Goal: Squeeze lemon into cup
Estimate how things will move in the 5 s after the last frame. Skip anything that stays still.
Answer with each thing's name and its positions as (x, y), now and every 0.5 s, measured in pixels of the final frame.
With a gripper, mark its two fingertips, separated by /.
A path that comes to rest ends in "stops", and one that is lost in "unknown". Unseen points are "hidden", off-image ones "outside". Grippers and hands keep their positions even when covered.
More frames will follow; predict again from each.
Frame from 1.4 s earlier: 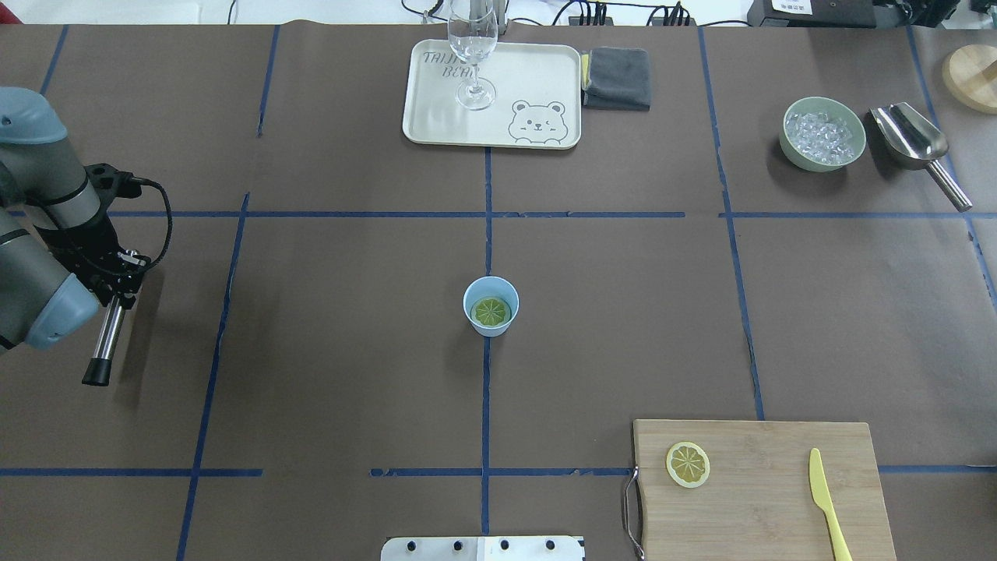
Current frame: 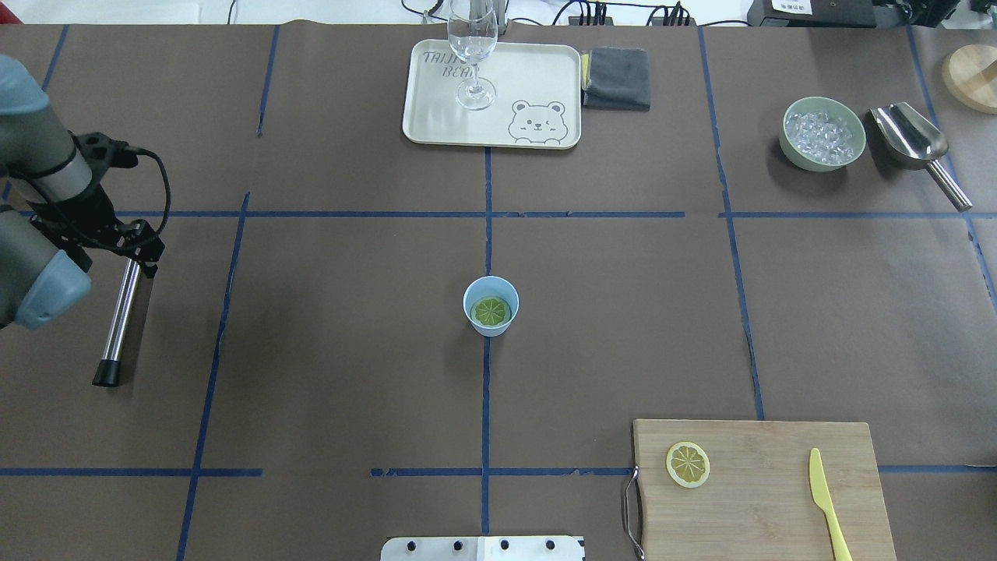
robot's left gripper: (88, 226)/(151, 231) (65, 150)/(130, 155) outside/(33, 133) outside outside outside outside outside stops

